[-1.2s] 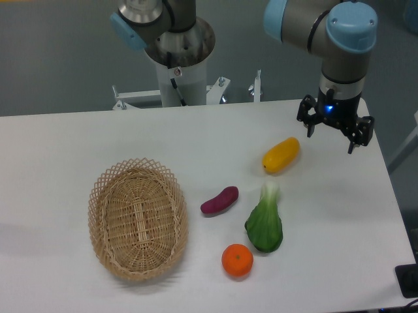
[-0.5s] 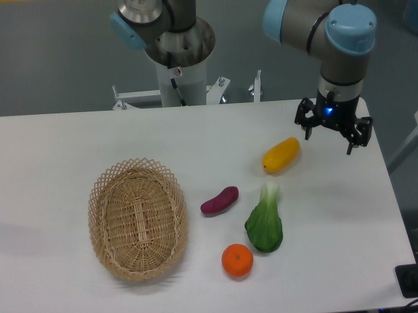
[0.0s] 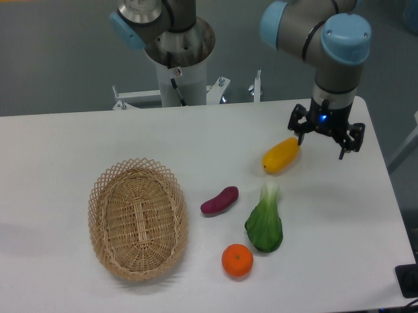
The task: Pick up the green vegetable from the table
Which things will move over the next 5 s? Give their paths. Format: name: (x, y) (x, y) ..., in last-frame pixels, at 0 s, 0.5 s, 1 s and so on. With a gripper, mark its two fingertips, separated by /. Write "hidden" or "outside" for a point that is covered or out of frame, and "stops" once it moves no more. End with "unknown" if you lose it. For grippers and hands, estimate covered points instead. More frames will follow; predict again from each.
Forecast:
green bok choy: (265, 220) (265, 220) (265, 220) (265, 220) (265, 220) (265, 220) (265, 221) (278, 223) (301, 226) (310, 224) (315, 219)
gripper: (342, 154)/(305, 141) (315, 169)/(279, 157) (298, 186)/(265, 173) (294, 196)/(262, 182) (286, 193)/(255, 179) (284, 198)/(254, 184) (282, 196)/(261, 187) (283, 196)/(268, 190) (311, 193)/(296, 188) (324, 196)/(306, 191) (327, 188)/(309, 184)

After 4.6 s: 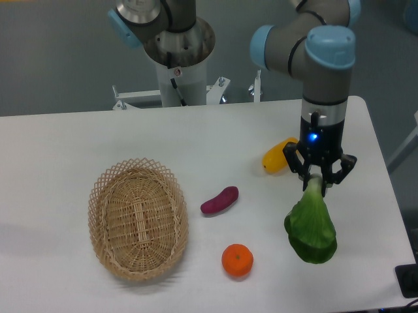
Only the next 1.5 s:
green bok choy: (312, 223) (316, 218) stops

